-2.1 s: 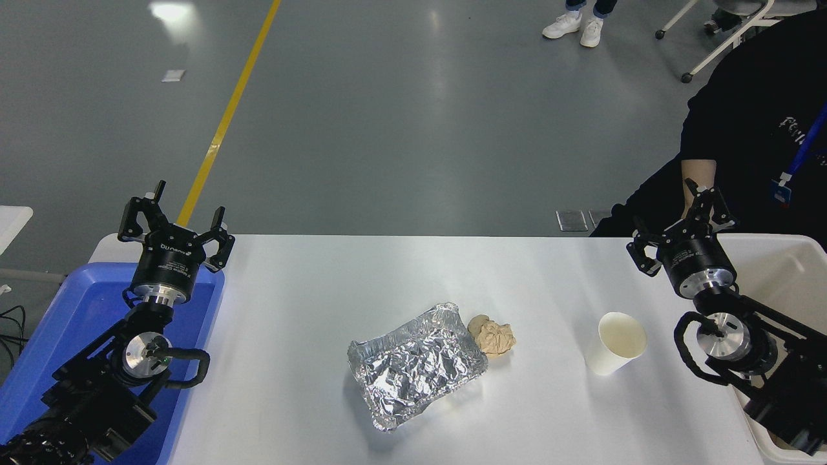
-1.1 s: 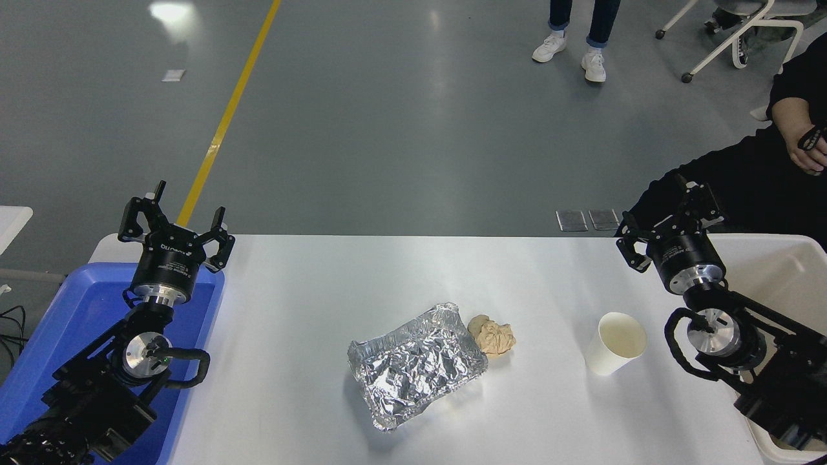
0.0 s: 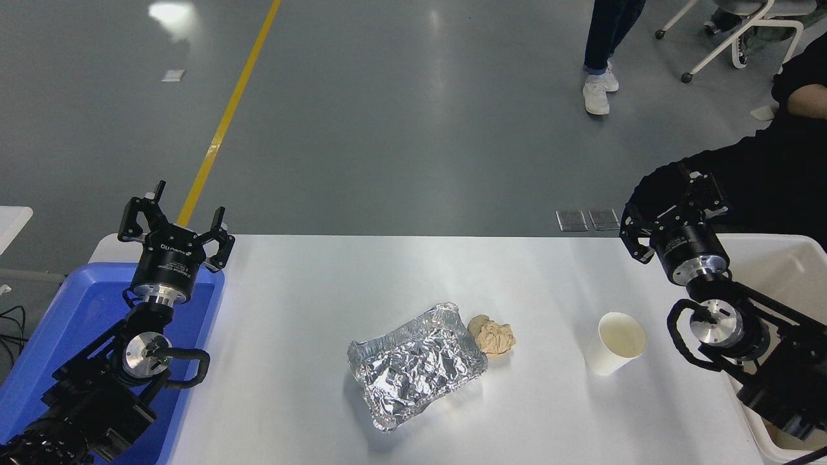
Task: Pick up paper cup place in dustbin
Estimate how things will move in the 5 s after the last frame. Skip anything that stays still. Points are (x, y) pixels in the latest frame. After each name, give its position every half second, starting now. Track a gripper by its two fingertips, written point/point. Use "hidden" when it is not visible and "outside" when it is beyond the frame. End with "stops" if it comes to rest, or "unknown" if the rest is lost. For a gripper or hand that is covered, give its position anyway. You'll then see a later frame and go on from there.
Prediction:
white paper cup: (616, 344) (616, 344) (616, 344) (616, 344) (616, 344) (616, 344) (616, 344) (616, 344) (616, 344) (617, 345) (614, 324)
robot's right gripper: (674, 162)/(626, 197) (666, 106)/(638, 156) (639, 108)/(657, 152) (656, 181)/(706, 200) (661, 231)/(724, 244) (651, 262)/(716, 275) (627, 309)/(687, 314) (629, 336)/(684, 338) (630, 345)/(675, 344) (643, 347)/(651, 347) (636, 343)/(636, 343)

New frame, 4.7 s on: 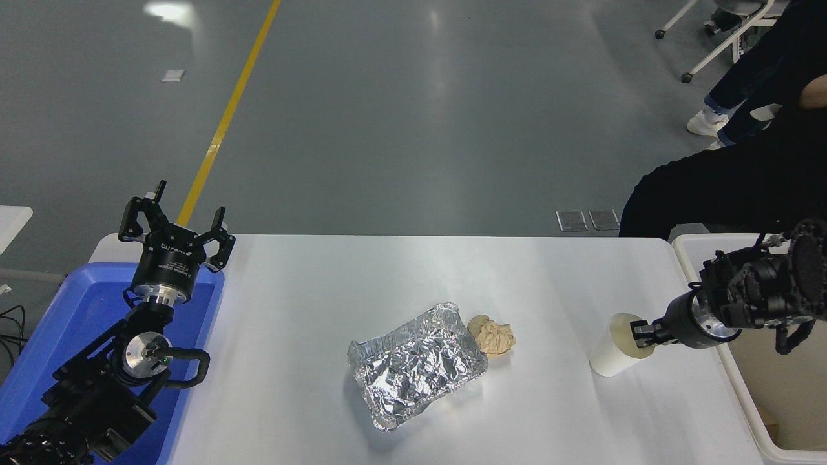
white paper cup: (620, 345) (610, 309) (617, 225) (635, 160) (652, 128) (705, 148) (773, 228) (803, 295) (801, 331) hidden hidden
robot's right gripper: (646, 347)/(646, 347) (632, 323)/(632, 323) (640, 231)/(640, 231) (669, 152)/(669, 152) (677, 135)/(677, 135) (738, 159)/(738, 159) outside outside (825, 355)/(825, 355) (798, 336)/outside (762, 307)/(804, 350)

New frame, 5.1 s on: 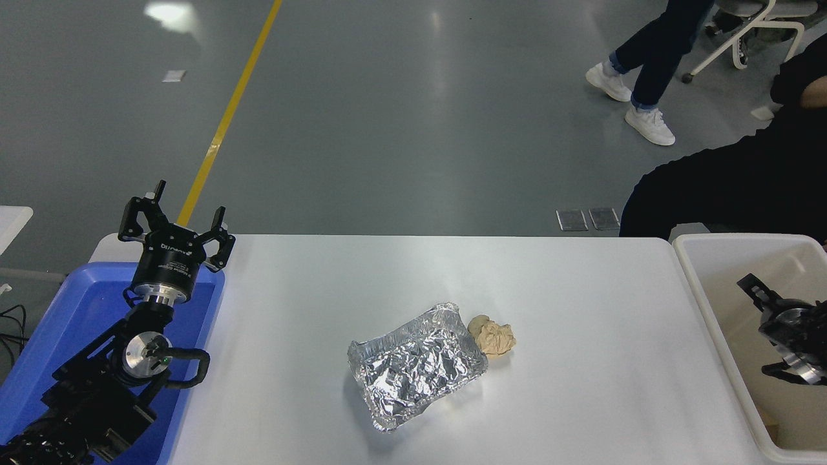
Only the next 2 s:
robot's right gripper: (749, 288)/(790, 328) (637, 225)/(679, 253) (549, 197)/(596, 217) (539, 192)/(599, 209) (583, 190)/(655, 196)

